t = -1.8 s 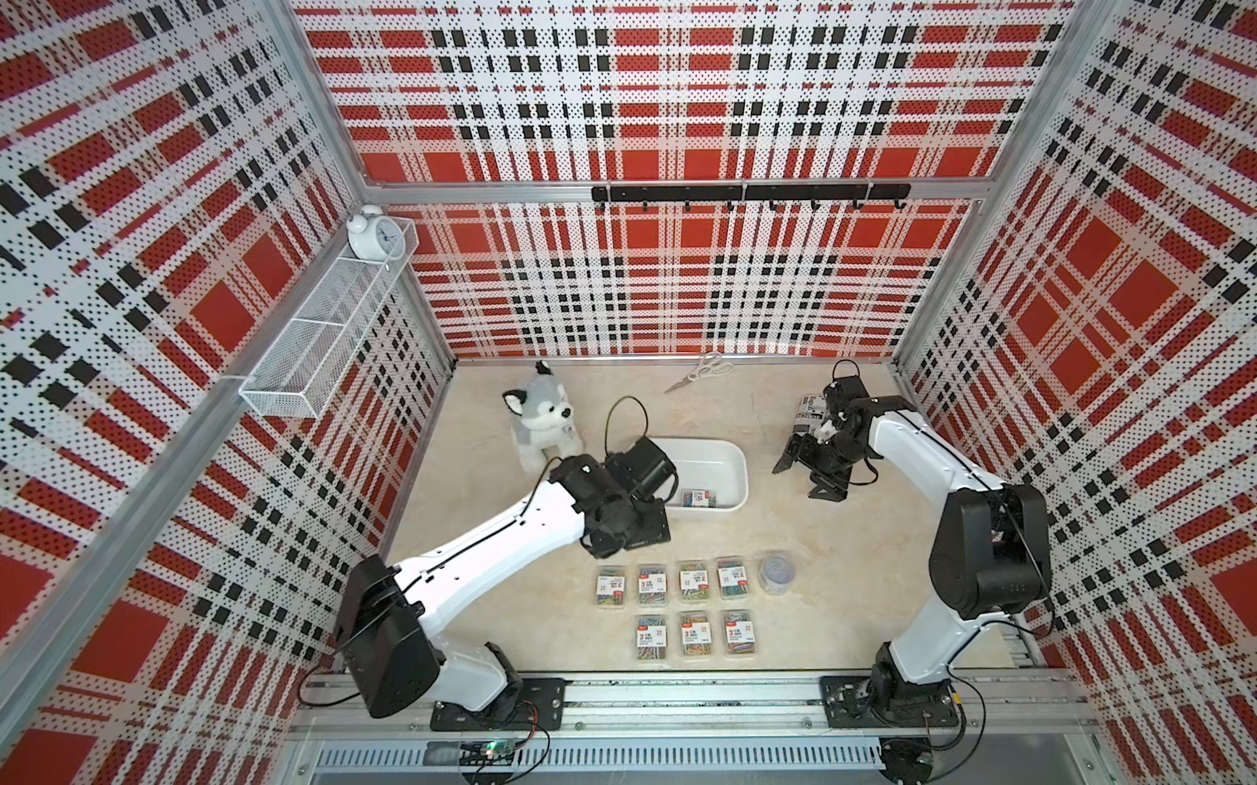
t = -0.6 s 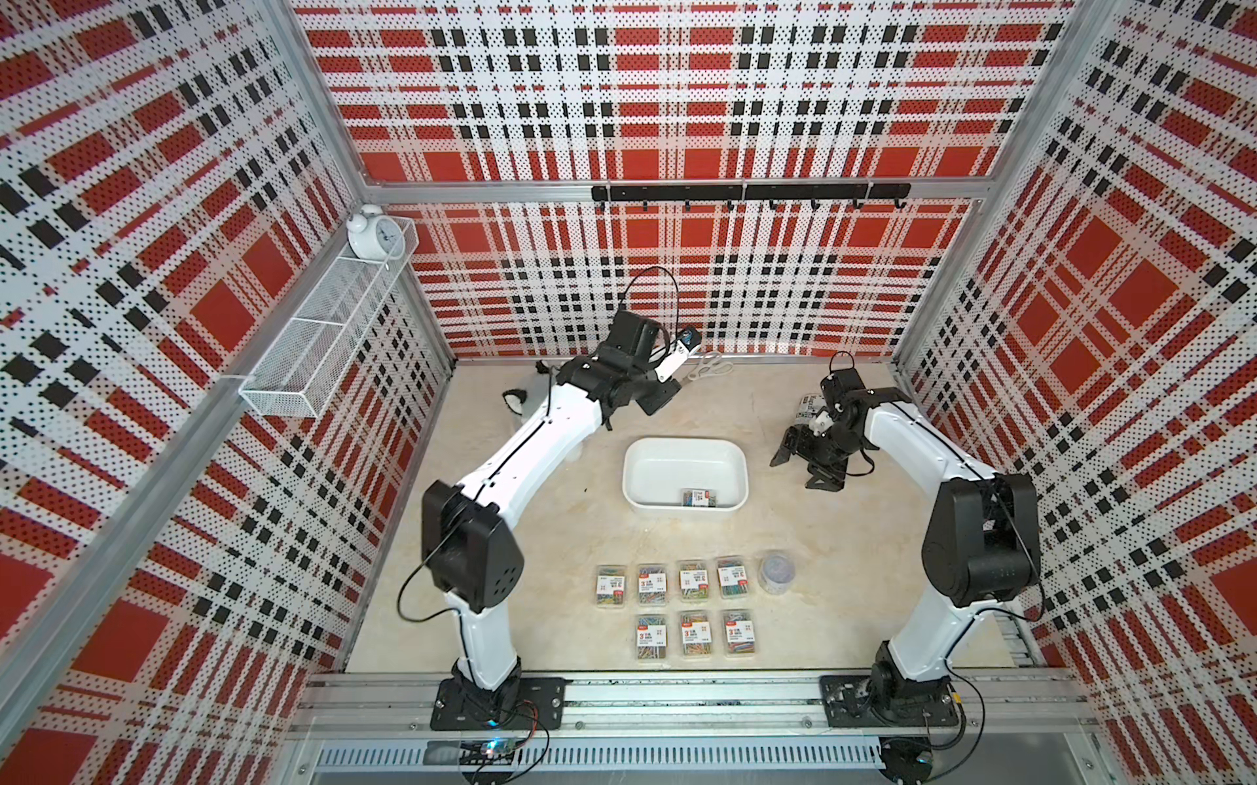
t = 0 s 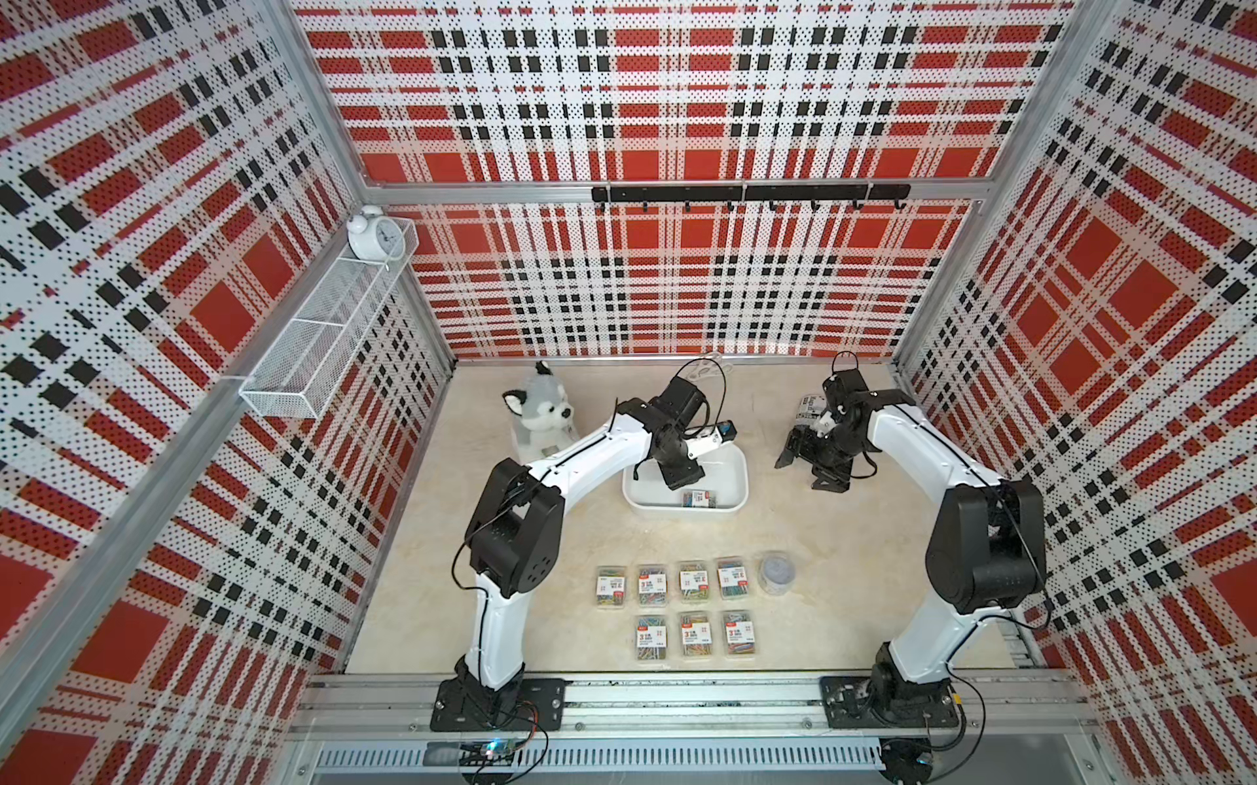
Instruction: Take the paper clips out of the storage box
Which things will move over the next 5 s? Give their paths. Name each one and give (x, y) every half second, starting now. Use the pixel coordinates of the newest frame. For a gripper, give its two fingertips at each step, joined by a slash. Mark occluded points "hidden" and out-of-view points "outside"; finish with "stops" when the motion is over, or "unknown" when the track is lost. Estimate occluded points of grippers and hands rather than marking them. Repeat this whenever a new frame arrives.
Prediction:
robot's left gripper: (686, 456)/(696, 482) (686, 468)/(698, 505) (684, 468)/(697, 506) (684, 469)/(697, 506) (685, 474)/(698, 510) (678, 455)/(695, 488) (680, 450)/(696, 485) (658, 448)/(682, 464) (606, 450)/(638, 456) (576, 450)/(613, 451) (572, 457)/(610, 457)
robot's right gripper: (776, 465)/(812, 486) (777, 479)/(814, 499) (777, 483)/(812, 504) (777, 483)/(812, 504) (776, 483)/(812, 503) (775, 480)/(810, 501) (777, 483)/(812, 503) (761, 452)/(797, 464) (696, 477)/(739, 477) (683, 494)/(730, 497) (680, 500)/(727, 503)

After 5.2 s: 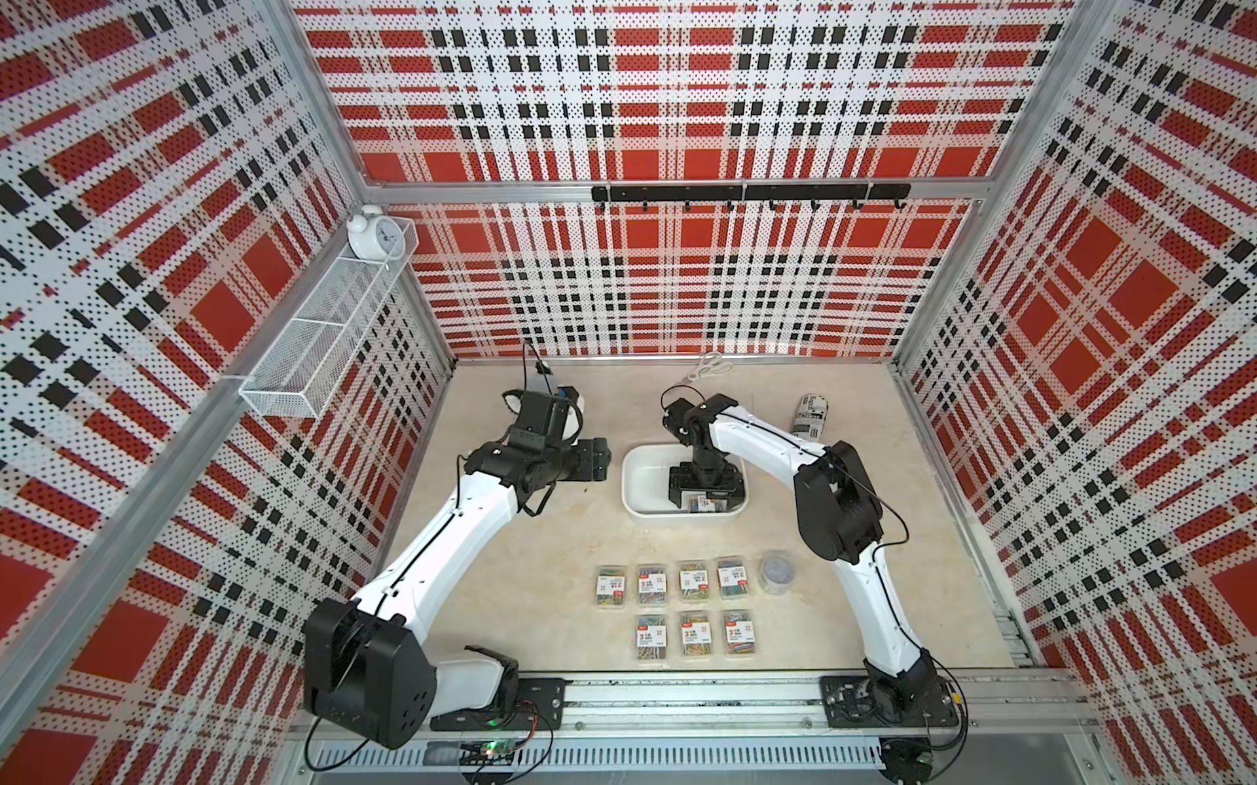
small clear box of paper clips: (705, 504) (703, 502) (695, 481) (682, 467) hidden hidden hidden hidden hidden hidden hidden
robot's left gripper: (572, 457)/(610, 457) (572, 457)/(610, 457) (573, 458)/(610, 459) (562, 440)/(600, 436) (518, 438)/(555, 424) (491, 452)/(529, 433) (448, 455)/(483, 429) (448, 471)/(485, 446) (438, 476)/(476, 452) stops
robot's right gripper: (681, 506)/(727, 508) (684, 508)/(721, 510) (678, 482)/(712, 480) (662, 469)/(694, 458) (610, 513)/(640, 486) (599, 586)/(621, 547) (600, 629)/(613, 585) (600, 661)/(608, 615) stops

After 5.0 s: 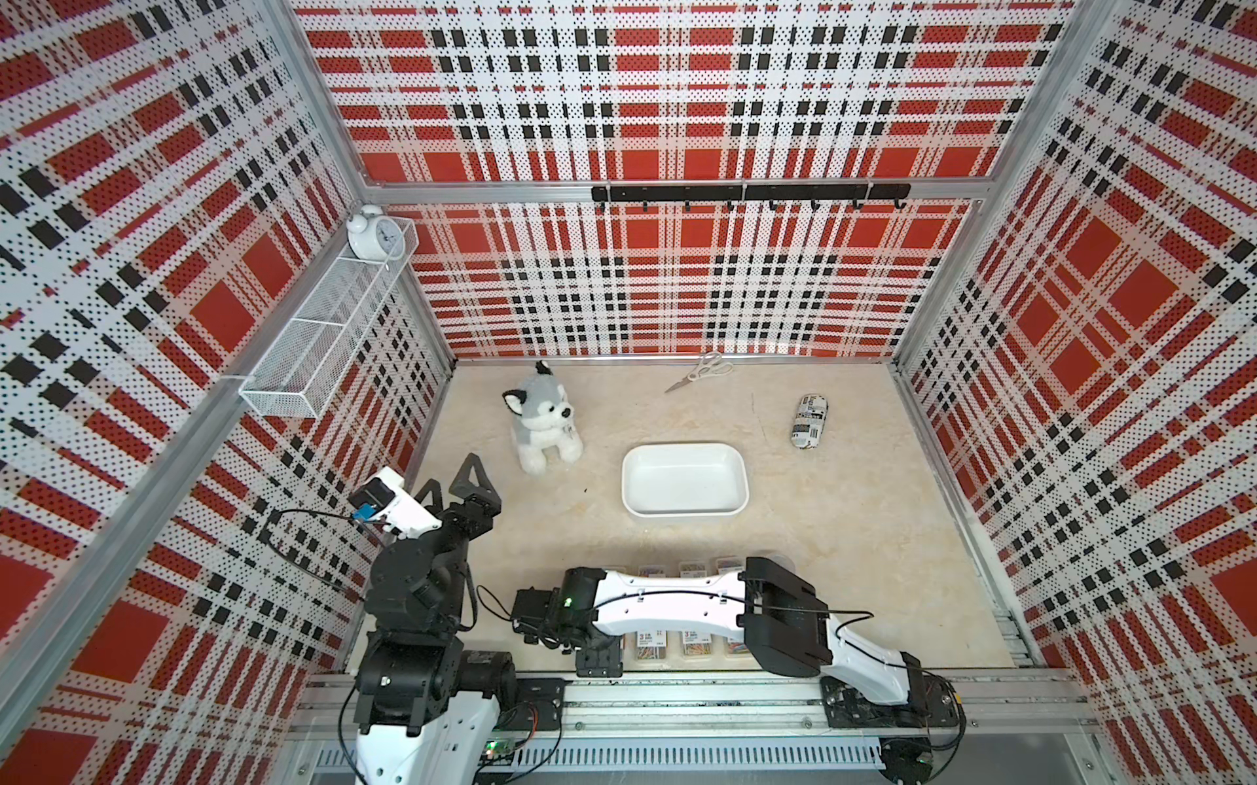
robot's left gripper: (436, 480)/(475, 456) (436, 481)/(475, 456) (436, 481)/(475, 456) (435, 482)/(473, 459) (434, 485)/(473, 462) (451, 481)/(489, 457) (456, 487)/(496, 461) (445, 514)/(483, 482) (403, 505)/(443, 471) (445, 502)/(491, 475) (467, 466)/(517, 448)
robot's right gripper: (608, 663)/(610, 615) (609, 662)/(611, 610) (609, 662)/(611, 608) (606, 661)/(610, 606) (601, 653)/(609, 594) (666, 512)/(701, 476) (813, 442)/(869, 444) (855, 462)/(912, 477) (838, 468)/(891, 478) (841, 451)/(892, 462) (839, 451)/(890, 461)

